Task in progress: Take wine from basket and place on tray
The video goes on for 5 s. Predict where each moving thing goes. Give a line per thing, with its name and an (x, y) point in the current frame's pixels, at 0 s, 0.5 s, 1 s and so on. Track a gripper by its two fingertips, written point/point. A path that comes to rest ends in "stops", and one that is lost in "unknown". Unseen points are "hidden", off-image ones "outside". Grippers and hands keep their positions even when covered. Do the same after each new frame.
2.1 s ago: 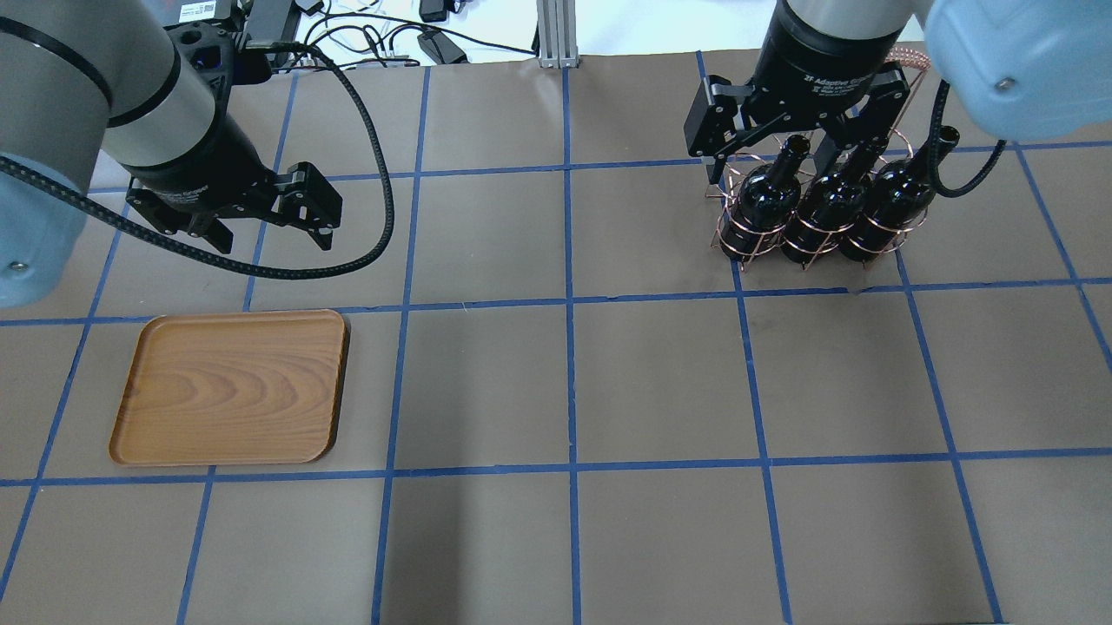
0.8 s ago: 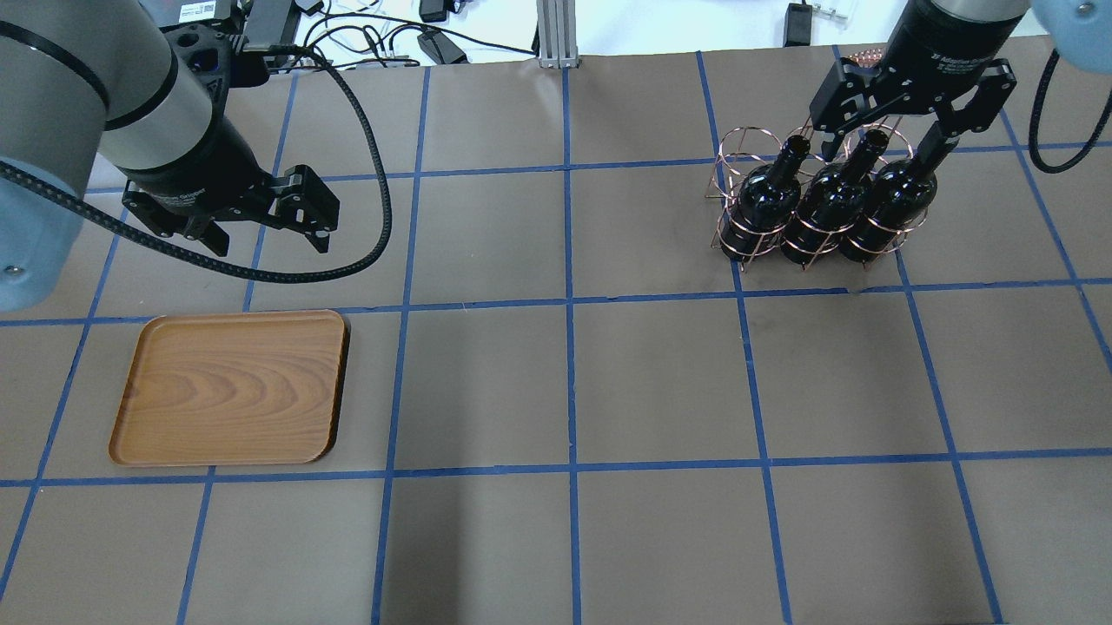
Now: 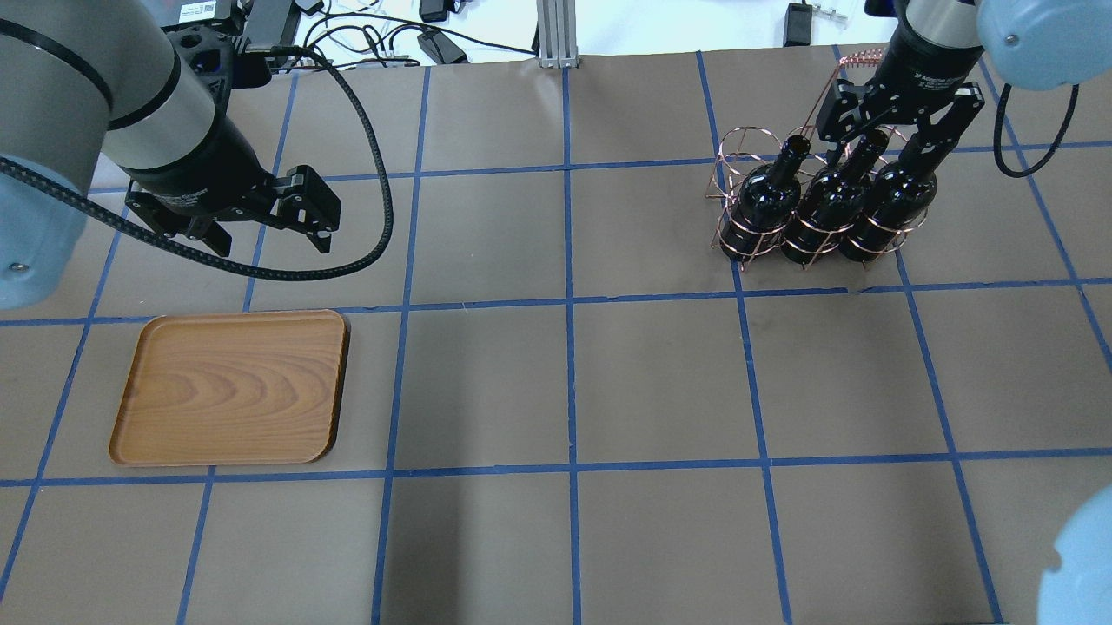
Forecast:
dark wine bottle: (832, 201) (833, 199) (838, 184) (841, 154) (779, 214) (646, 264) (513, 297) (474, 325) (471, 346) stops
robot's left gripper: (232, 247)/(323, 243) (228, 250)/(320, 247) (227, 256)/(318, 253) (224, 255)/(316, 254) (223, 256)/(315, 255) (189, 246)/(282, 244) (132, 245)/(226, 245) (88, 245)/(182, 247) (89, 246)/(182, 247) (99, 245)/(191, 246) (185, 247)/(271, 241)
robot's right gripper: (834, 160)/(903, 162) (839, 163)/(881, 164) (851, 147)/(878, 147) (881, 75)/(915, 75) (825, 144)/(861, 141) (641, 213)/(674, 212) (488, 264)/(518, 267) (450, 293)/(478, 297) (444, 319)/(472, 322) (445, 293)/(519, 298) (595, 211)/(689, 215)

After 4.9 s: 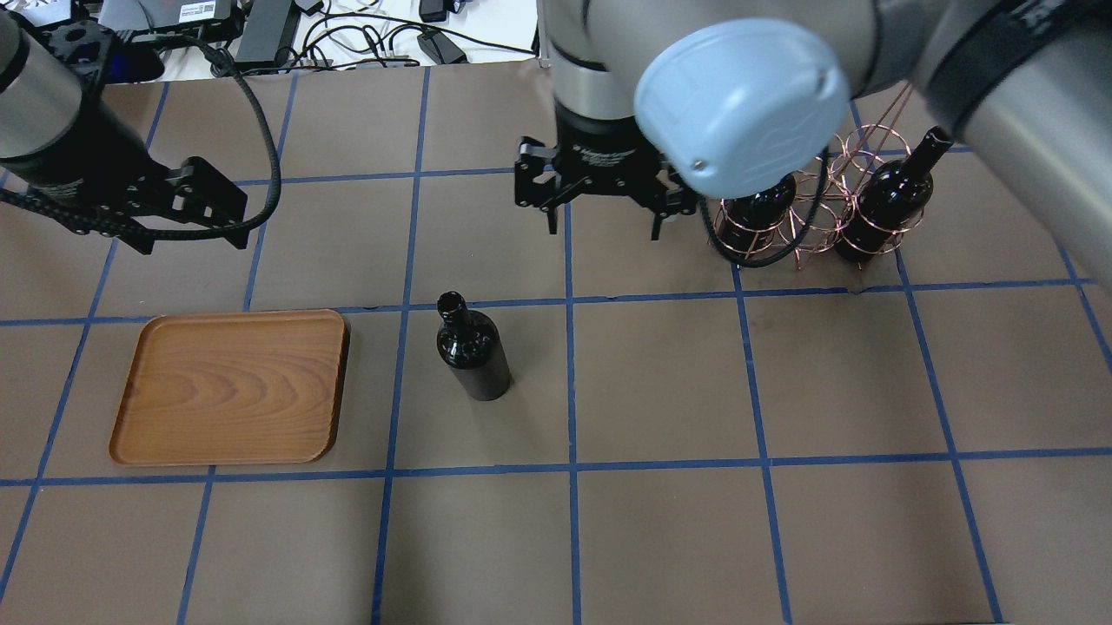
dark wine bottle: (471, 349) (471, 349) (471, 349) (471, 349) (471, 349) (475, 348) (462, 339) (409, 310) (305, 298) (214, 328) (180, 356)
robot's left gripper: (156, 245)/(243, 240) (304, 273)/(392, 271) (381, 304)/(466, 313) (416, 315)/(491, 325) (431, 316)/(501, 331) (448, 325)/(487, 334) (455, 322)/(480, 329) (394, 284)/(421, 292) (253, 259)/(277, 267) (149, 286)/(172, 295) (114, 320)/(136, 328)
robot's right gripper: (562, 226)/(654, 231) (712, 160)/(811, 159) (741, 146)/(842, 149) (733, 161)/(833, 163) (729, 163)/(827, 158) stops

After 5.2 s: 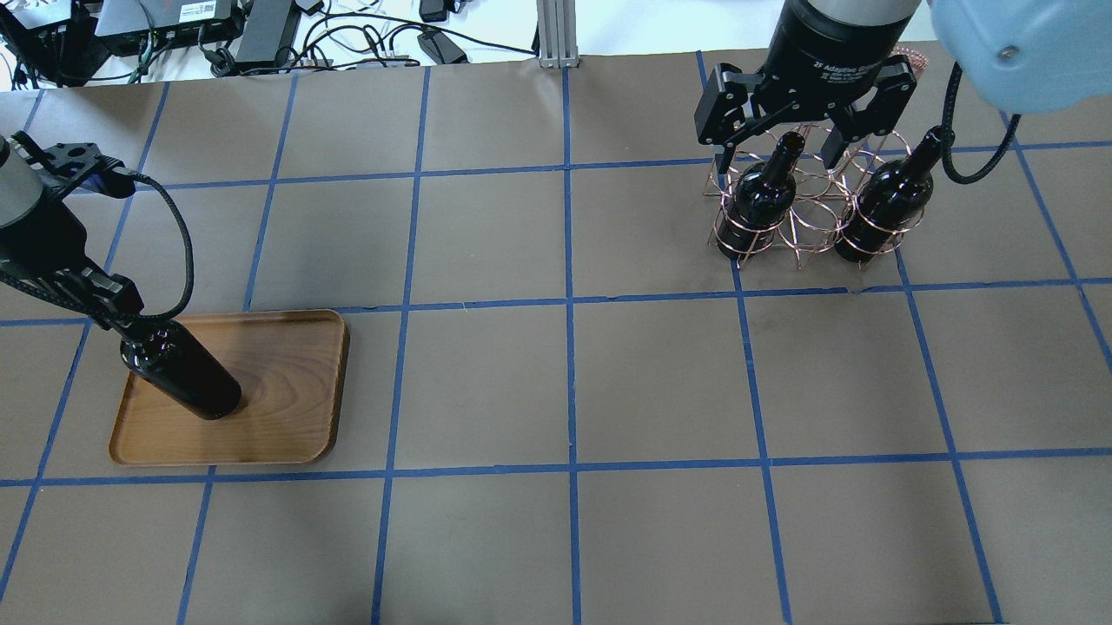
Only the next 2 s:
robot's left gripper: (113, 323)/(135, 331) (115, 322)/(137, 330) (74, 310)/(136, 327) (41, 287)/(131, 296) (135, 265)/(232, 272)

